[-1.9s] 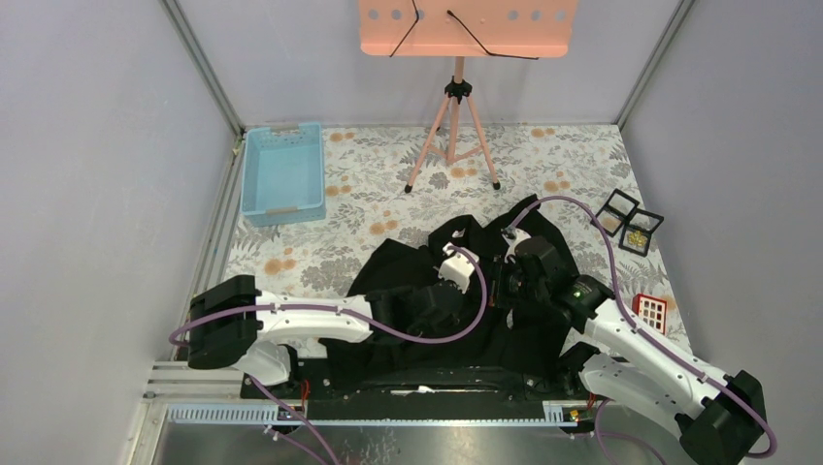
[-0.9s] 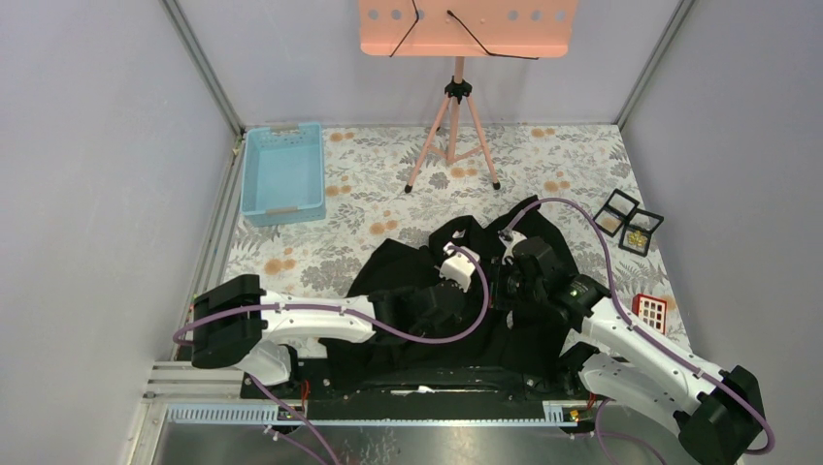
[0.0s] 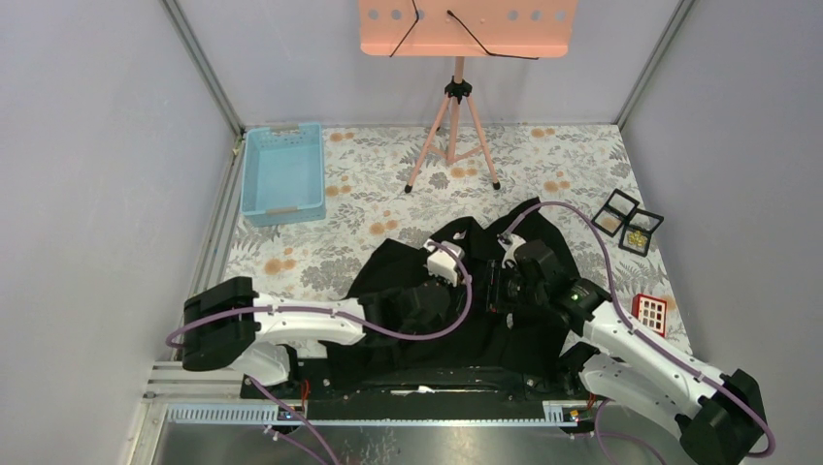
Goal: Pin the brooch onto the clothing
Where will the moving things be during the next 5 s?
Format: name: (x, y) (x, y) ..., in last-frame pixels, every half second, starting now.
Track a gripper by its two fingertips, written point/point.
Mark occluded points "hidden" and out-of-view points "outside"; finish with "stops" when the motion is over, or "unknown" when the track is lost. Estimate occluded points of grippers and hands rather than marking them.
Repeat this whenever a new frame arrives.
robot's left gripper: (464, 283)/(464, 283) (446, 279)/(447, 279) (447, 283)/(448, 283) (450, 282)/(450, 282) (448, 284)/(449, 285) (449, 283)/(449, 284) (448, 282)/(448, 283) (447, 280)/(448, 281) (445, 277)/(446, 278) (442, 279)/(442, 279) (439, 279)/(439, 279)
robot's right gripper: (467, 303)/(473, 303) (469, 301)/(490, 298) (457, 300)/(471, 286) (454, 300)/(466, 284) (453, 289)/(460, 278) (451, 287)/(457, 278) (450, 284)/(455, 278) (450, 281)/(454, 277) (448, 277)/(452, 275) (445, 277)/(449, 277) (442, 277)/(446, 278)

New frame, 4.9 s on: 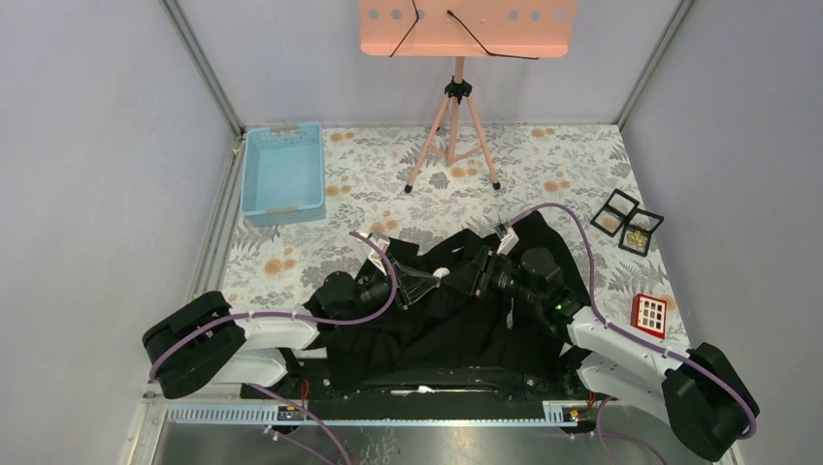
round white brooch: (441, 274) (440, 274) (442, 273) (440, 275) (437, 275) (436, 275) (439, 278) (440, 308) (440, 308) (437, 300) (422, 261)
robot's left gripper: (439, 279)/(440, 280) (438, 279)/(438, 279) (440, 278)/(441, 278) (439, 281)/(439, 281) (436, 281)/(436, 281) (434, 281)/(434, 281) (437, 280)/(438, 281) (419, 260)/(444, 281) (404, 254)/(435, 266) (428, 266)/(428, 266) (406, 201)/(406, 201)
robot's right gripper: (442, 277)/(446, 278) (441, 277)/(445, 278) (442, 277)/(446, 276) (441, 279)/(444, 279) (438, 278)/(441, 279) (438, 278)/(441, 279) (441, 278)/(453, 281) (473, 260)/(498, 259) (501, 263)/(533, 264) (523, 255)/(556, 261) (563, 242)/(596, 258)

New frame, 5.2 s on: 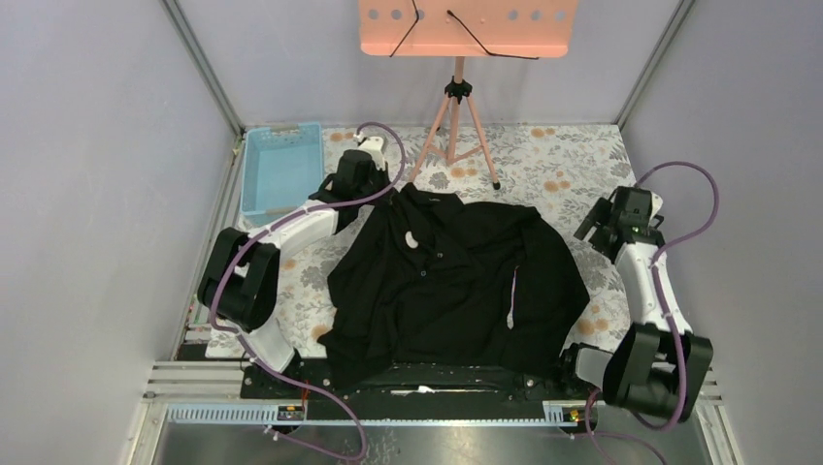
robot's left gripper: (393, 190)/(394, 190) (377, 191)/(407, 195) (379, 198)/(408, 203) stops
robot's right gripper: (585, 237)/(617, 256) (611, 228)/(639, 244) (627, 242)/(653, 253) (633, 230)/(658, 239) (627, 235)/(651, 243) (630, 232)/(651, 239) (632, 234)/(646, 239) (629, 235)/(645, 240) stops

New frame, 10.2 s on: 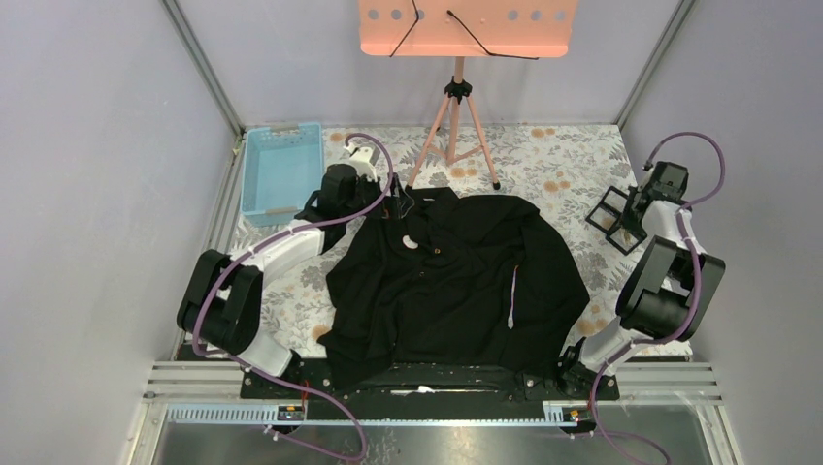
gold leaf brooch: (624, 235) (600, 241) (595, 243) (595, 243) (590, 244) (588, 245) (588, 245) (589, 246) (582, 243) (579, 242) (586, 235)
robot's left gripper: (384, 197)/(412, 201) (376, 190)/(406, 196) (379, 209)/(408, 216) stops
robot's right gripper: (628, 227)/(628, 227) (617, 225)/(622, 227) (599, 235)/(616, 239) (590, 240)/(605, 243) (596, 240)/(597, 240) (590, 242)/(603, 245) (594, 248)/(609, 255) (587, 244)/(600, 250) (589, 243)/(594, 246) (587, 244)/(588, 245) (592, 233)/(592, 233)

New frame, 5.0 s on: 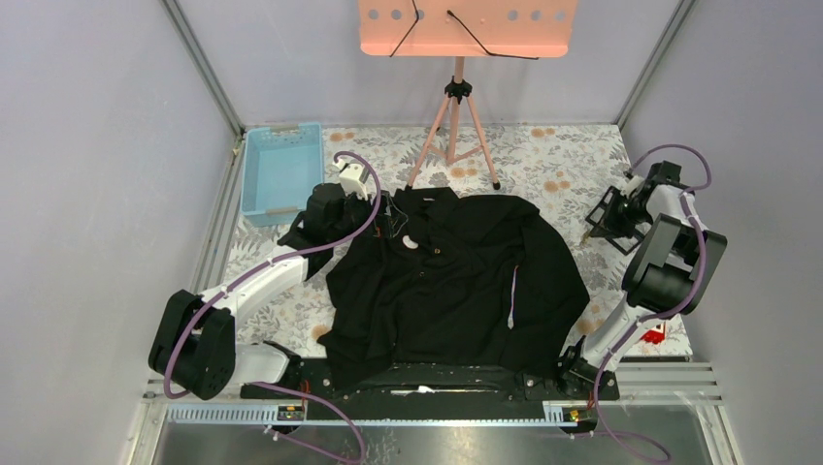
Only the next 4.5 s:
gold leaf brooch: (586, 235) (586, 219) (536, 224) (487, 230) (465, 230) (458, 234) (455, 236) (455, 241) (440, 245) hidden
robot's left gripper: (376, 210)/(406, 216) (377, 210)/(406, 217) (377, 221)/(405, 228) (396, 244)/(410, 250) (428, 253)/(433, 264) (454, 240)/(453, 252) (462, 247)/(461, 251) (462, 253)/(462, 253) (439, 253)/(440, 253) (430, 257)/(430, 258)
robot's right gripper: (590, 234)/(590, 234) (594, 220)/(594, 220) (544, 222)/(544, 222) (489, 232)/(489, 232) (476, 229)/(476, 229) (469, 231)/(469, 231) (468, 234)/(468, 234) (469, 238)/(471, 236) (474, 240)/(485, 239) (469, 252)/(477, 257)

